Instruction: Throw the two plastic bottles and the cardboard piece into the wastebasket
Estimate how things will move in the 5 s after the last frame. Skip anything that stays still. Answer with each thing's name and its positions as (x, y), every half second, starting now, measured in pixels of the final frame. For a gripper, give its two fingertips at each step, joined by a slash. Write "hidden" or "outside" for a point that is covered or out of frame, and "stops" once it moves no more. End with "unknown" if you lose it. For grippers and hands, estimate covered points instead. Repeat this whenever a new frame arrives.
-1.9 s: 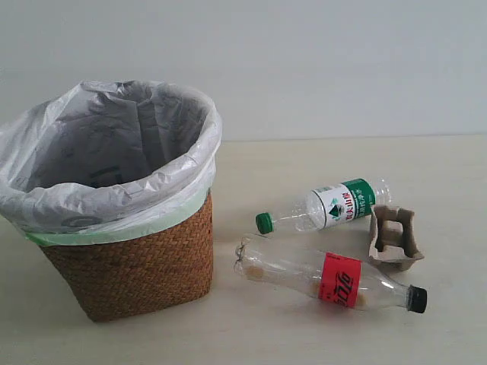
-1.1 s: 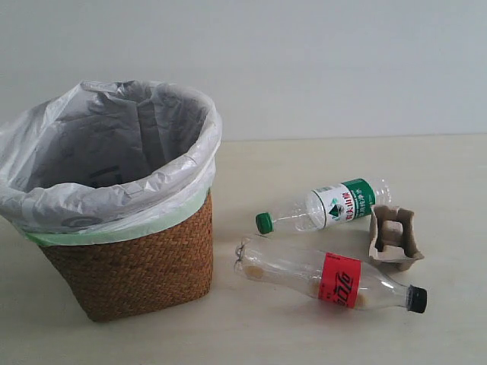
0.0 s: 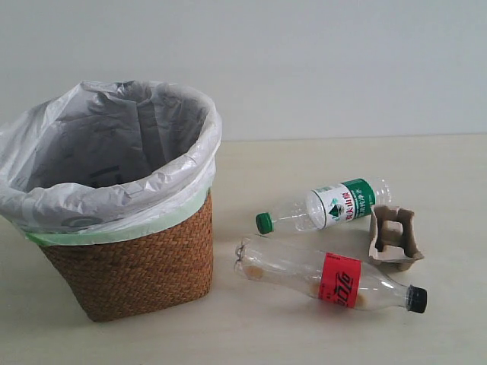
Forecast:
clear cola bottle with red label: (326, 277) (326, 277) (326, 277) (326, 277) (326, 277) (326, 283) (325, 290) (349, 259) (406, 208) (472, 189) (295, 53)
robot's right gripper: outside outside (401, 165)/(402, 165) (358, 254)/(368, 239) (332, 268)/(346, 230) (328, 304)/(338, 265) (323, 310)/(335, 276) (334, 291)/(369, 271) (388, 220)/(430, 210) (479, 219)/outside (324, 108)/(365, 105)

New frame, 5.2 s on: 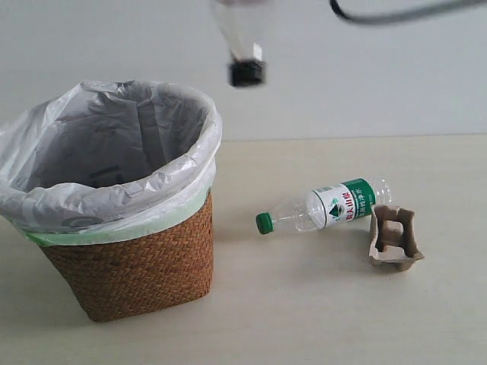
clear cola bottle with red label: (236, 8) (126, 186) (146, 196) (144, 198) (143, 198) (143, 198) (143, 198) (143, 198) (142, 198) (140, 198) (151, 198)
brown cardboard piece: (394, 237) (394, 237) (394, 237) (394, 237) (394, 237) (394, 237) (412, 246) (431, 248) (342, 222) (81, 186) hidden
robot's right gripper: outside outside (375, 52)/(417, 48) (381, 167)/(447, 163) (360, 230)/(417, 229) (371, 237)/(419, 239) (393, 234)/(416, 234) (416, 249)/(442, 248) (367, 192)/(391, 190) (194, 11)/(250, 23) (348, 118)/(396, 117)

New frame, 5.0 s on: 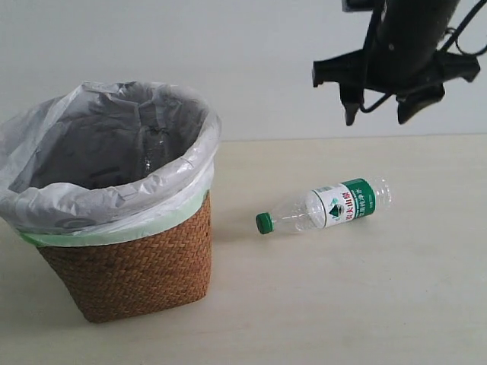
clear water bottle with green label: (326, 206) (326, 206) (322, 204) (320, 204) (323, 206) (327, 202) (340, 182) (388, 207) (415, 197) (285, 187) (156, 176)
robot's right gripper: (348, 118)/(396, 117) (323, 189)/(361, 201) (310, 186)/(343, 203) (304, 190)/(336, 207) (300, 194)/(334, 204) (304, 212)/(342, 220) (300, 189)/(339, 185) (376, 201)/(427, 200) (365, 176)/(415, 177) outside (310, 59)/(314, 59)

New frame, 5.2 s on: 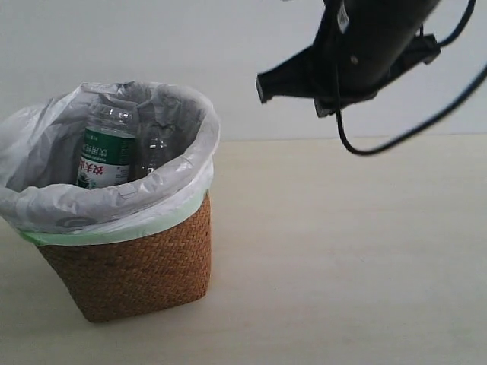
robot's right gripper: (321, 111)/(323, 110) (317, 204)/(319, 203) (339, 243)/(341, 242) (339, 242)/(341, 241) (481, 187)/(482, 187) outside outside outside outside outside outside

